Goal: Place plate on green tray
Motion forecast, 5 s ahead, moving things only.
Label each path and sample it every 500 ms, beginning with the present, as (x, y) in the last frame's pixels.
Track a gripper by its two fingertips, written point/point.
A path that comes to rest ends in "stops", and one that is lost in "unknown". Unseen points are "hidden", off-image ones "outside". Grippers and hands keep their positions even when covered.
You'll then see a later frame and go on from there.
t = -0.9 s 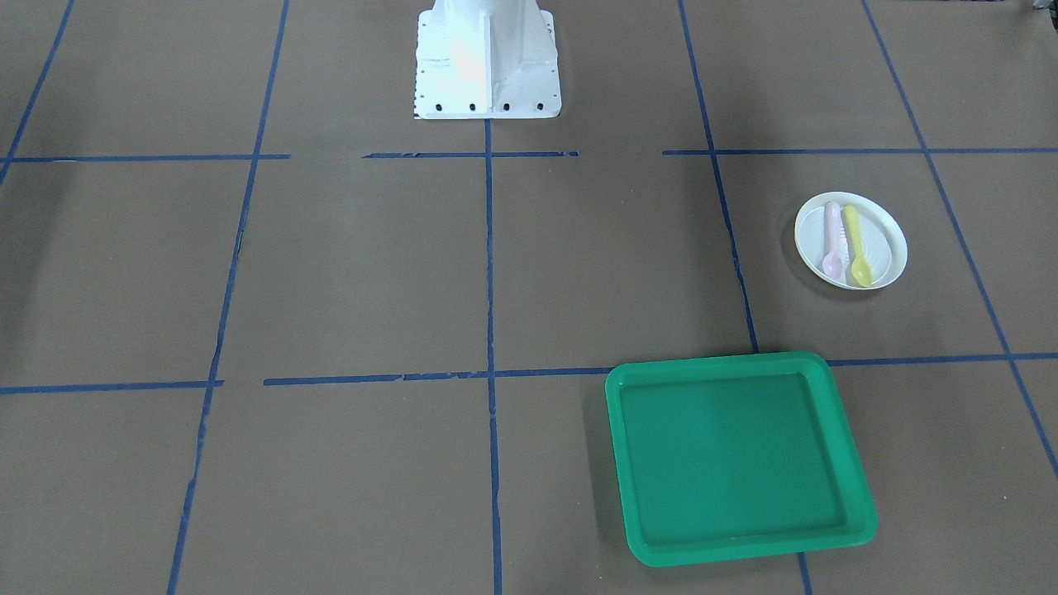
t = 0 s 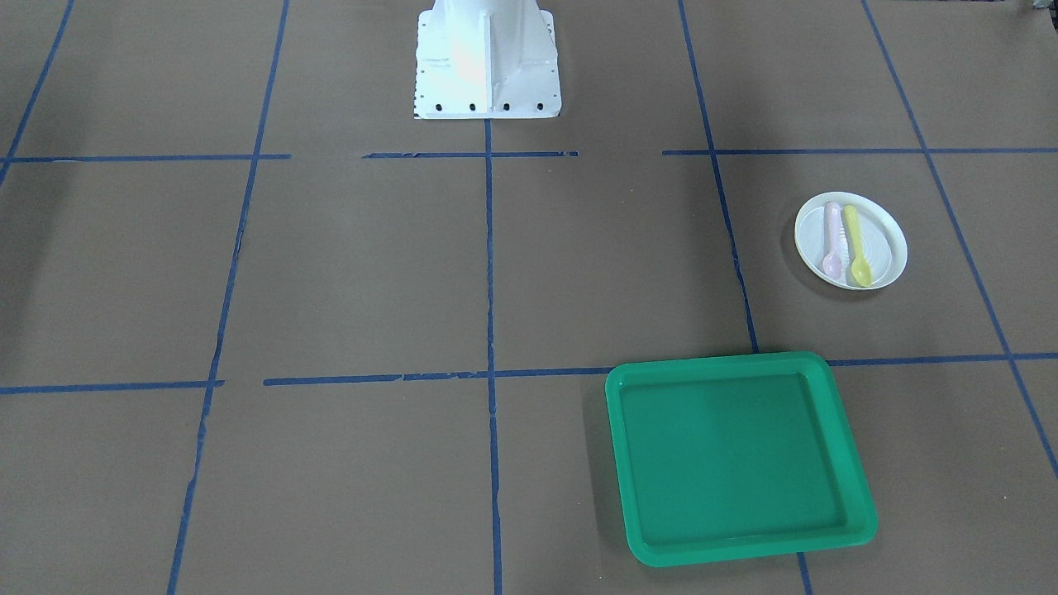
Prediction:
white plate: (850, 241) (850, 241) (850, 241) (850, 241) (850, 241) (850, 241) (850, 241) (837, 235) (818, 226) (824, 233) (808, 296)
pink plastic spoon: (831, 243) (831, 243) (831, 243) (831, 243) (831, 243) (831, 243) (831, 243) (818, 238) (797, 231) (802, 239) (784, 304)
yellow plastic spoon: (856, 248) (856, 248) (856, 248) (856, 248) (856, 248) (856, 248) (856, 248) (841, 242) (818, 234) (825, 241) (809, 305)
black robot gripper: outside outside (1009, 207)/(1012, 215) (965, 221)/(968, 229) (920, 236)/(924, 244) (894, 245)/(897, 253) (892, 246)/(894, 252) (883, 236)/(885, 241) (871, 221)/(873, 226) (880, 227)/(882, 233) (868, 288)/(870, 294)

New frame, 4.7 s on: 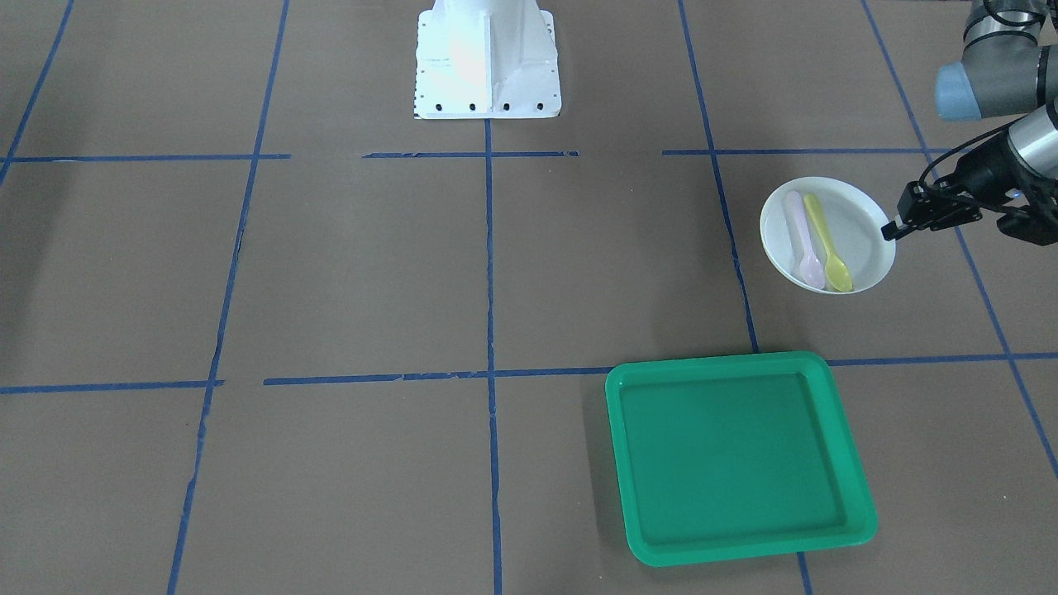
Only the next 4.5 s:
white plate: (827, 236) (793, 347) (764, 419) (744, 428) (737, 440) (731, 450) stops
pink plastic spoon: (803, 243) (768, 355) (739, 428) (722, 438) (715, 449) (709, 458) stops
yellow plastic spoon: (828, 245) (794, 356) (765, 429) (745, 440) (738, 450) (732, 459) stops
black robot gripper: (884, 230)/(886, 236) (854, 337)/(855, 343) (826, 407)/(828, 414) (805, 418)/(807, 425) (803, 420)/(806, 429) (802, 421)/(805, 433) outside outside outside outside

